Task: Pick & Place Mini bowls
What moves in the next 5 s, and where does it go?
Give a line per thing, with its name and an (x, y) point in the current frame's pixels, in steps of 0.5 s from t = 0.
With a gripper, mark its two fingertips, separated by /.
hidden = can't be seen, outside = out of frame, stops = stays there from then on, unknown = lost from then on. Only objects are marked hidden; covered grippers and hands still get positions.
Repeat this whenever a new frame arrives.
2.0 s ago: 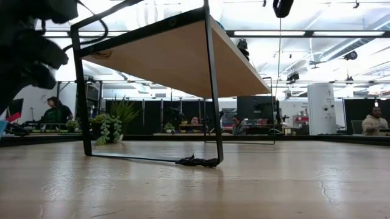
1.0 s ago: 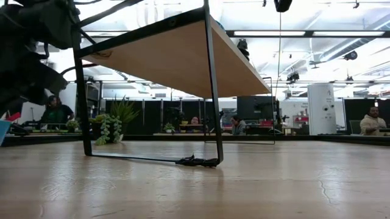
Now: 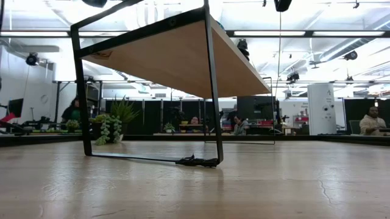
blue mini bowl: hidden (189, 2) (188, 17) (187, 22) (186, 26) (186, 31) stops
robot's left gripper: outside (173, 11)/(173, 11) (173, 33)/(173, 33) (170, 35)/(173, 29) outside outside outside outside outside outside outside

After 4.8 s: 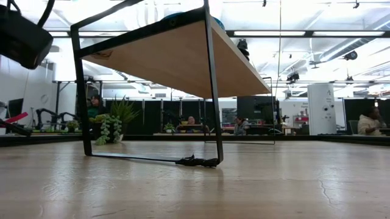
black mini bowl: hidden (6, 69) hidden hidden (184, 4) (215, 15) (228, 34) (227, 48) (228, 51) hidden hidden
robot's left gripper: outside outside outside outside outside (195, 8)/(195, 8) (200, 33)/(200, 33) (199, 42)/(199, 42) (200, 46)/(200, 46) (199, 47)/(202, 44) (197, 45)/(200, 40)

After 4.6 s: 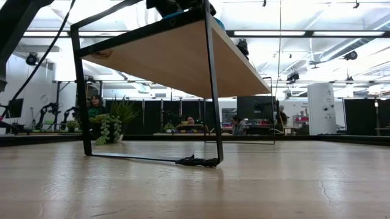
robot's left gripper: (199, 47)/(202, 43) (195, 43)/(199, 38) (187, 22)/(187, 21) outside (126, 22)/(126, 22) (103, 15)/(103, 15) (94, 31)/(94, 31) (89, 38)/(89, 38) (91, 49)/(91, 49) stops
robot's right gripper: outside outside outside outside (282, 18)/(282, 18) (286, 24)/(286, 25) (297, 30)/(297, 30) (309, 38)/(309, 38) (310, 54)/(310, 54) stops

